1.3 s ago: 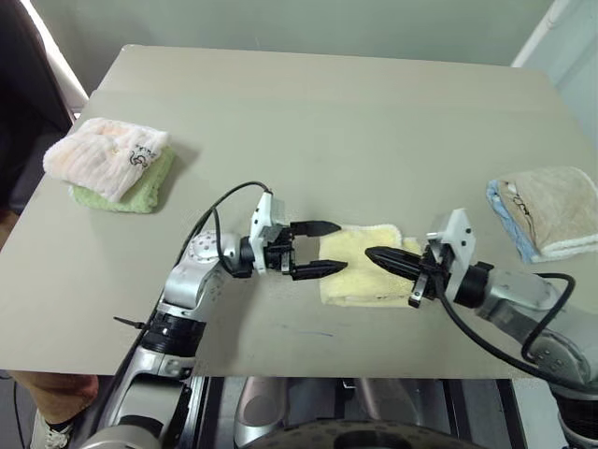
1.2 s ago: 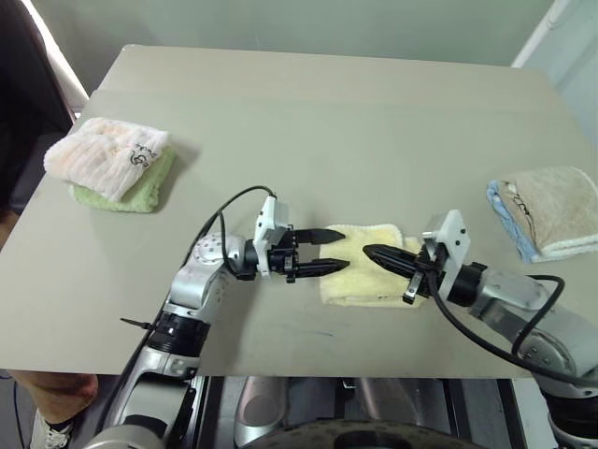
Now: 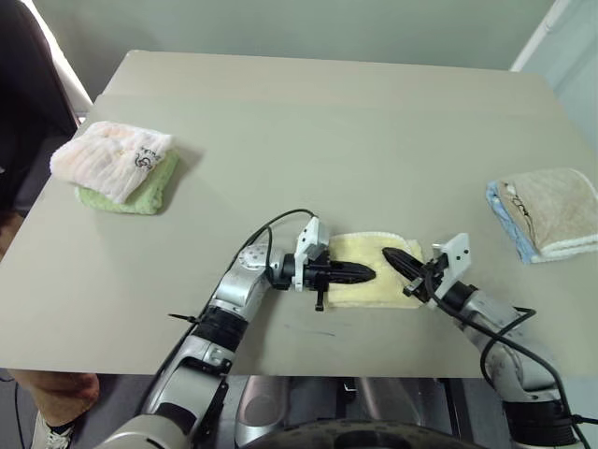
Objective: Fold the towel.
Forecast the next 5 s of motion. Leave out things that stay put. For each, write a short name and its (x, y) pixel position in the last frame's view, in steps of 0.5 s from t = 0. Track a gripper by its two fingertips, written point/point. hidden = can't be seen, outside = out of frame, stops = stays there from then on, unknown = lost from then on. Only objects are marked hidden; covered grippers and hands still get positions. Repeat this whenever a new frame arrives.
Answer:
yellow towel: (375, 270) (375, 270) (375, 270) (363, 267) (360, 267) (363, 262) (427, 189) (533, 140) (577, 170) (580, 195) (583, 197)
left gripper: (375, 272)/(376, 275) (369, 224)/(373, 260) (335, 230)/(341, 270) (323, 231)/(331, 270) (321, 231)/(330, 270) (323, 233)/(332, 271) (334, 230)/(341, 268) (349, 231)/(355, 269) (355, 234)/(361, 271) stops
right gripper: (383, 249)/(382, 252) (423, 219)/(409, 230) (428, 256)/(428, 259) (402, 267)/(407, 270) (387, 273)/(391, 275) (387, 266)/(390, 268) (449, 193)/(452, 197) outside (584, 187)/(587, 193) (583, 190)/(586, 198) (581, 194)/(585, 204)

